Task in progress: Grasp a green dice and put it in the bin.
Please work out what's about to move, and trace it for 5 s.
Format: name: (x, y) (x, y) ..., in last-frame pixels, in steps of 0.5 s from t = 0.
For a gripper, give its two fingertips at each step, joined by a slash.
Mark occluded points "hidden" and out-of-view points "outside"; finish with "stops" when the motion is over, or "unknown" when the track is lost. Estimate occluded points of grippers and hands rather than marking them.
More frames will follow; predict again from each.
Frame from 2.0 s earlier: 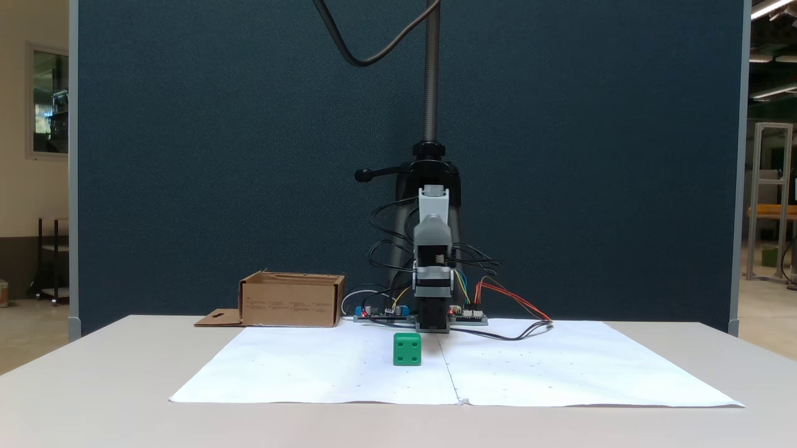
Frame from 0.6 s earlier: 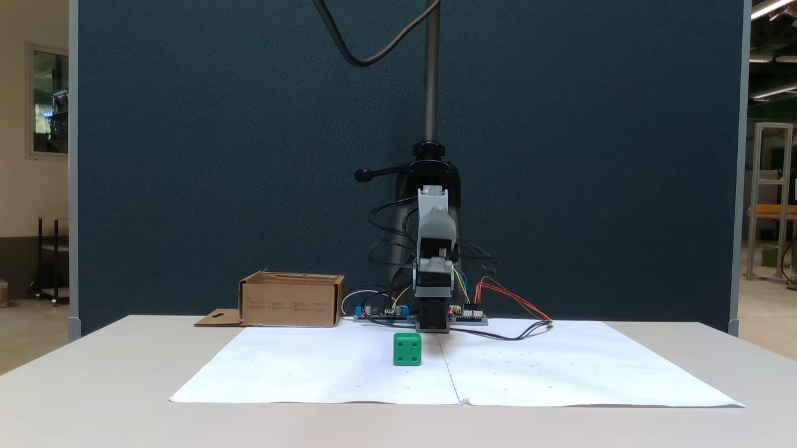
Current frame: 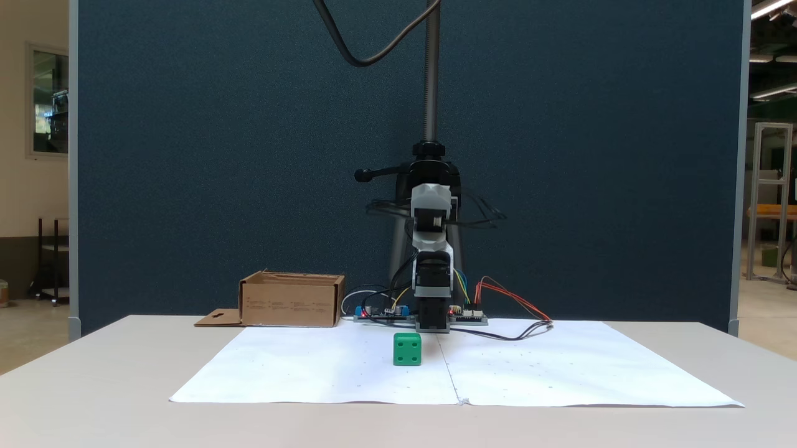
gray robot gripper: (431, 188)/(431, 195) (431, 197)/(431, 204) (430, 261)/(430, 258) (418, 276)/(419, 272) (410, 287)/(412, 283) (405, 296)/(407, 293) (403, 306)/(408, 304) (403, 317)/(410, 315) (403, 331)/(410, 329) (402, 343)/(410, 340) (402, 360)/(410, 353)

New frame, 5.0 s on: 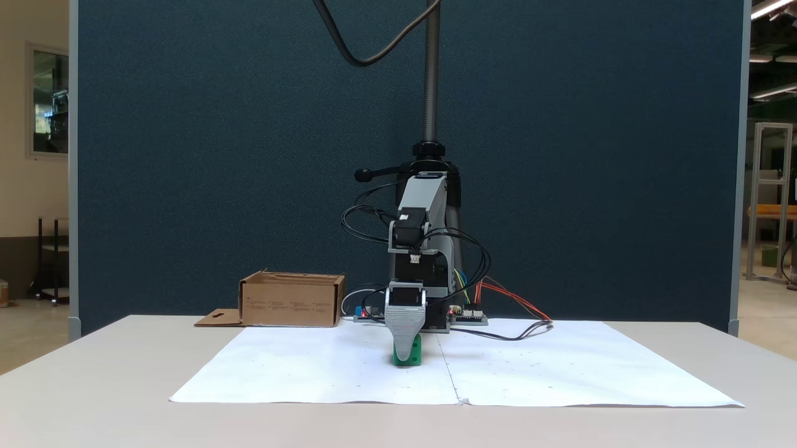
green dice: (407, 348) (406, 347) (396, 290) (374, 253) (335, 244) (295, 235) hidden hidden hidden hidden hidden
gray robot gripper: (402, 360)/(410, 353) (401, 363)/(408, 356) (386, 304)/(399, 301) (361, 264)/(379, 264) (321, 251)/(343, 256) (280, 239)/(308, 248) (279, 261)/(313, 269) (278, 270)/(314, 277) (243, 219)/(274, 248) (293, 182)/(319, 228) (432, 179)/(432, 230)

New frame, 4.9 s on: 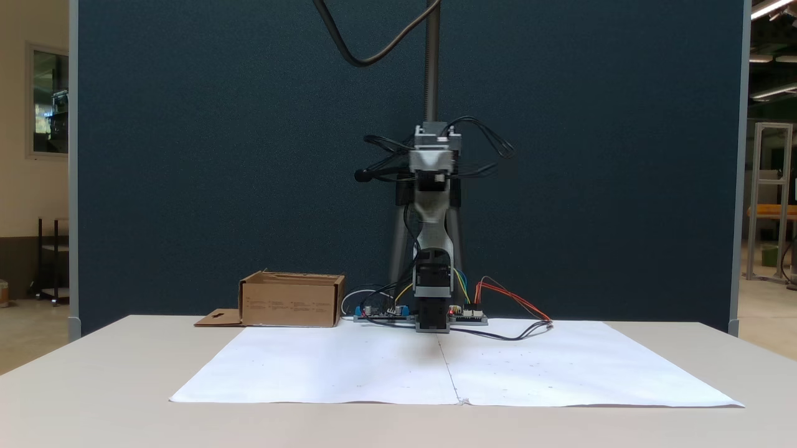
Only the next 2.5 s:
gray robot gripper: (430, 162)/(431, 215) (440, 250)/(438, 287) (437, 314)/(437, 316) (437, 308)/(437, 311) (436, 303)/(436, 306) (436, 300)/(436, 302)

